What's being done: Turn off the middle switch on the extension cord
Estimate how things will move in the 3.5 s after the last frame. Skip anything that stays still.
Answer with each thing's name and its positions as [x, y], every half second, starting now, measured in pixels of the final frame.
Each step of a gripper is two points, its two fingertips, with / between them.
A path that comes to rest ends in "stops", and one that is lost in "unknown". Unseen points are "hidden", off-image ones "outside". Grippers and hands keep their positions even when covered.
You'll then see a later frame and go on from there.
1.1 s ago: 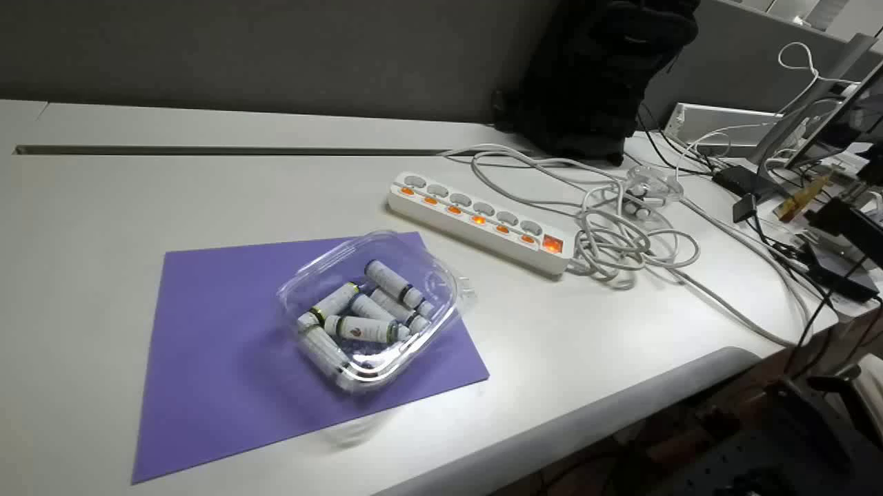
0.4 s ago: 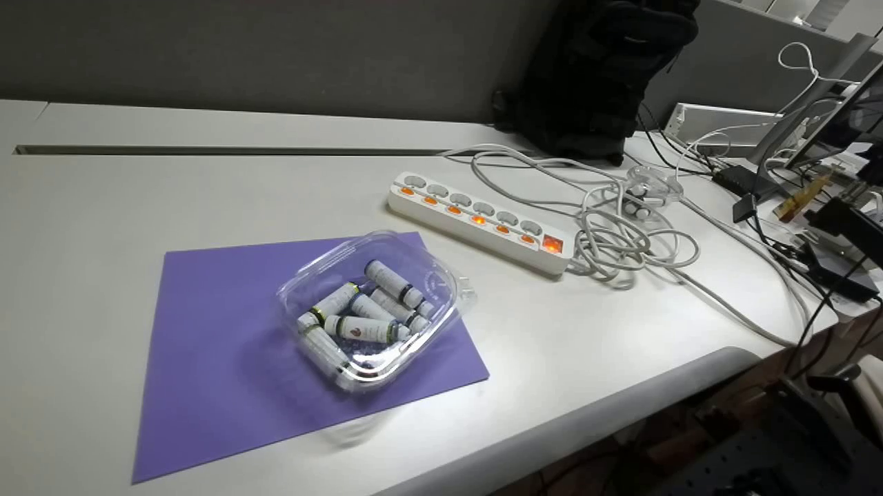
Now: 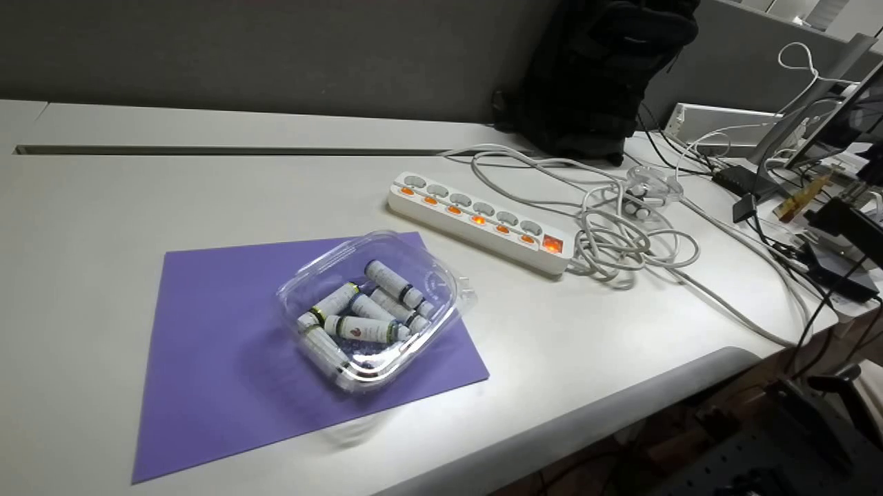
black robot gripper: outside [585, 55]/[638, 74] [553, 126]/[573, 131] [542, 158]/[549, 161] [533, 178]/[540, 181] [516, 189]/[523, 191] [500, 200]/[505, 202] [488, 208]/[494, 209]

